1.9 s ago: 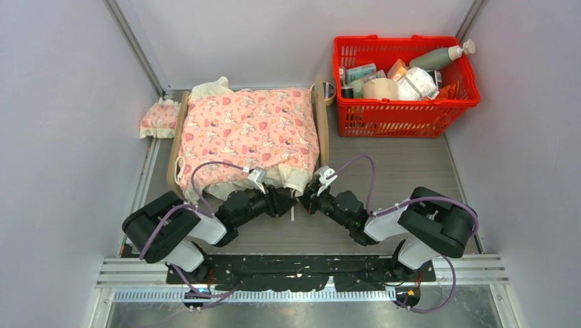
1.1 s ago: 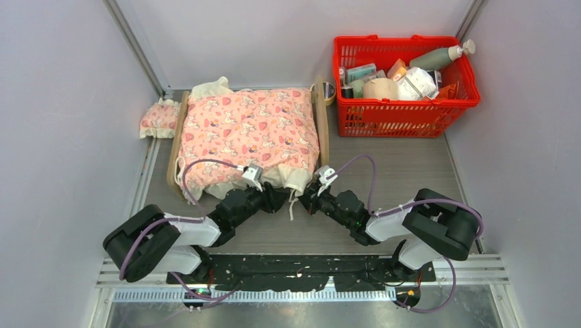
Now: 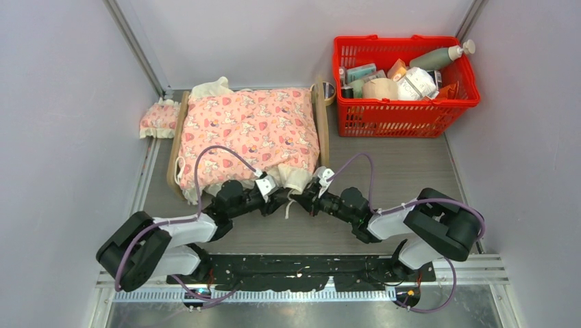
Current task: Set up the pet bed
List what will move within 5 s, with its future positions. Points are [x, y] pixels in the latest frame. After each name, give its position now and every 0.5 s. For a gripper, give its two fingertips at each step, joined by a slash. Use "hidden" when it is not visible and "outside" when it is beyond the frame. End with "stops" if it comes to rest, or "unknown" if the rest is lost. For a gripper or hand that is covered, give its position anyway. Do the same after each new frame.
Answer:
robot's left gripper: [284, 191]/[288, 199] [283, 191]/[288, 199] [291, 188]/[298, 197] [298, 185]/[301, 188] [300, 191]/[300, 192] [300, 194]/[303, 199] [283, 192]/[288, 200] [277, 200]/[281, 209] [284, 190]/[287, 199] stops
robot's right gripper: [292, 194]/[292, 194] [301, 190]/[301, 190] [304, 189]/[304, 189] [302, 188]/[302, 188] [298, 185]/[298, 185] [291, 187]/[291, 187] [285, 198]/[285, 197] [285, 196]/[286, 196] stops

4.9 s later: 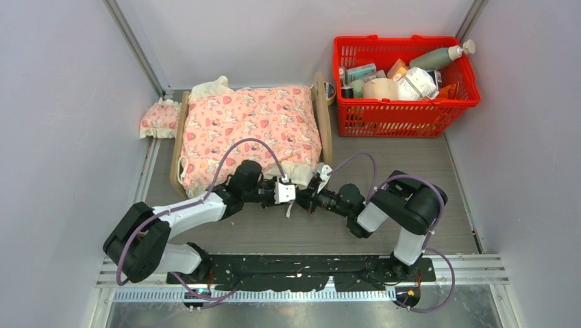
robot's left gripper: [288, 191]/[288, 199] [289, 196]/[289, 196] [289, 192]/[289, 193] [287, 190]/[287, 191] [287, 188]/[287, 189] [284, 186]/[285, 186] [272, 186]/[272, 186] [258, 184]/[259, 184] [252, 184]/[252, 184] [250, 198]/[263, 203] [202, 160]/[223, 157]
robot's right gripper: [287, 193]/[288, 193] [288, 192]/[289, 191] [300, 195]/[306, 192] [294, 206]/[302, 203] [279, 205]/[287, 202] [310, 204]/[310, 204] [335, 187]/[336, 187] [350, 172]/[350, 172] [354, 172]/[354, 172] [341, 185]/[352, 184] [302, 198]/[317, 191]

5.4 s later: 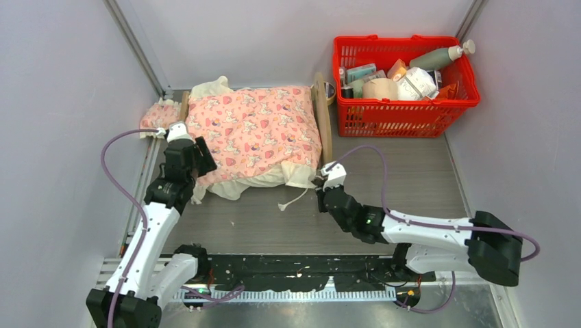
small pink frilled pillow: [160, 119] [160, 119] [160, 119] [160, 119] [160, 119] [160, 119] [160, 119] [162, 119] [159, 90] [237, 78] [287, 120]
robot's left gripper: [193, 164]/[211, 157] [198, 168]/[210, 164] [228, 161]/[239, 161] [225, 173]/[236, 171] [200, 141]/[217, 139] [152, 118]/[169, 111] [151, 111]/[163, 102] [169, 119]/[170, 118] [161, 92]/[161, 92] [234, 80]/[234, 80] [282, 116]/[282, 117]
robot's right gripper: [318, 188]/[318, 188] [334, 194]/[338, 193] [301, 192]/[317, 182] [329, 186]/[329, 186] [323, 190]/[338, 184] [326, 187]/[351, 176] [327, 183]/[352, 173] [314, 178]/[340, 166] [325, 172]/[351, 161] [337, 174]/[363, 165] [346, 176]/[372, 168]

